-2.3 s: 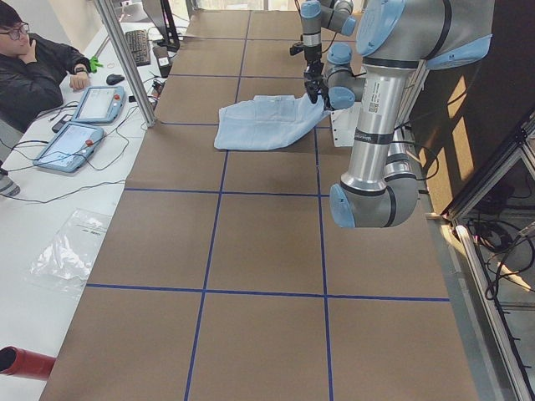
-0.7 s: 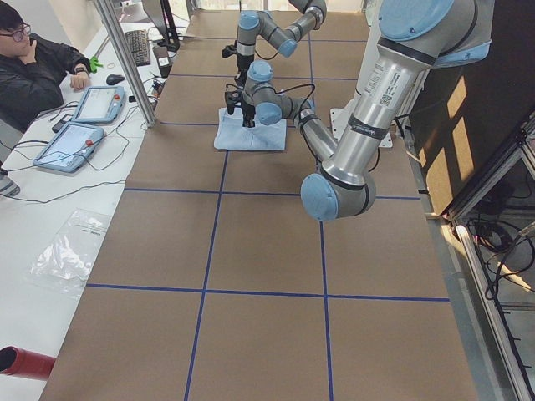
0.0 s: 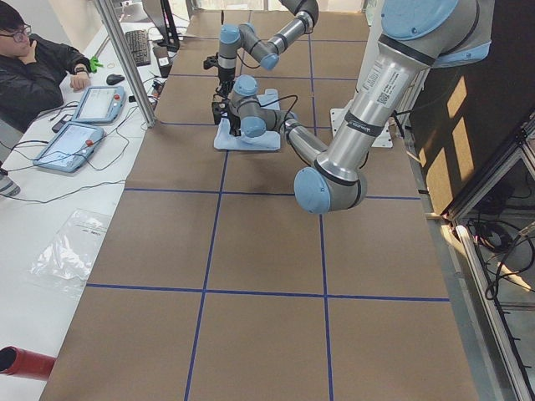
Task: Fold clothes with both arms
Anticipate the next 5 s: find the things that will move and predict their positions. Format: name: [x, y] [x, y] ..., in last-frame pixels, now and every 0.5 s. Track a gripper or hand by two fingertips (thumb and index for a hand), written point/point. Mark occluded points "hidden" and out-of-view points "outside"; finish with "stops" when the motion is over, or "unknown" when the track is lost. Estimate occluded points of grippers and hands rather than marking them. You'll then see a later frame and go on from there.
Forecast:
human hand on the left: [25, 48]/[35, 41] [25, 48]/[34, 41] [24, 48]/[33, 42] [24, 48]/[33, 42] [25, 48]/[34, 42] [25, 48]/[34, 42] [23, 47]/[31, 40] [20, 45]/[26, 38] [18, 45]/[24, 38] [18, 47]/[22, 40] [18, 49]/[23, 43]
robot's left gripper: [231, 135]/[231, 135] [226, 140]/[225, 140] [224, 138]/[224, 138] [218, 145]/[215, 130] [217, 156]/[215, 137] [224, 177]/[226, 156] [222, 219]/[231, 198] [222, 254]/[231, 227] [227, 279]/[232, 250] [234, 288]/[237, 258] [241, 290]/[245, 260]
robot's right gripper: [223, 105]/[224, 105] [221, 108]/[221, 108] [221, 108]/[221, 108] [215, 104]/[221, 99] [217, 97]/[223, 89] [225, 76]/[225, 67] [235, 51]/[232, 42] [247, 28]/[245, 21] [254, 24]/[253, 16] [257, 19]/[257, 12] [259, 10]/[261, 3]

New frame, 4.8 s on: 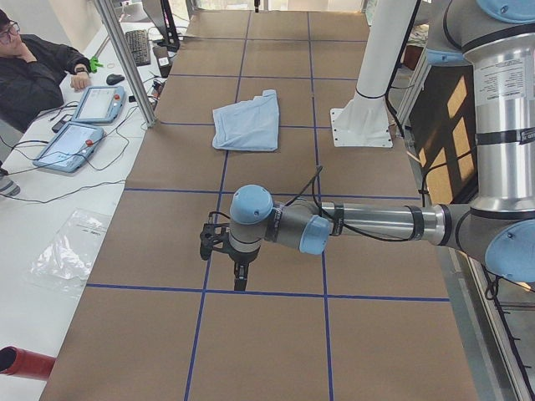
robot's left gripper: [238, 285]/[240, 256] [242, 295]/[250, 265] [236, 290]/[246, 260] [236, 287]/[245, 258] [236, 286]/[245, 256] [238, 284]/[245, 254] stops
robot's right gripper: [258, 15]/[259, 7] [261, 5]/outside [268, 2]/outside outside outside outside outside outside [267, 2]/outside [271, 7]/[272, 0] [272, 8]/[272, 2]

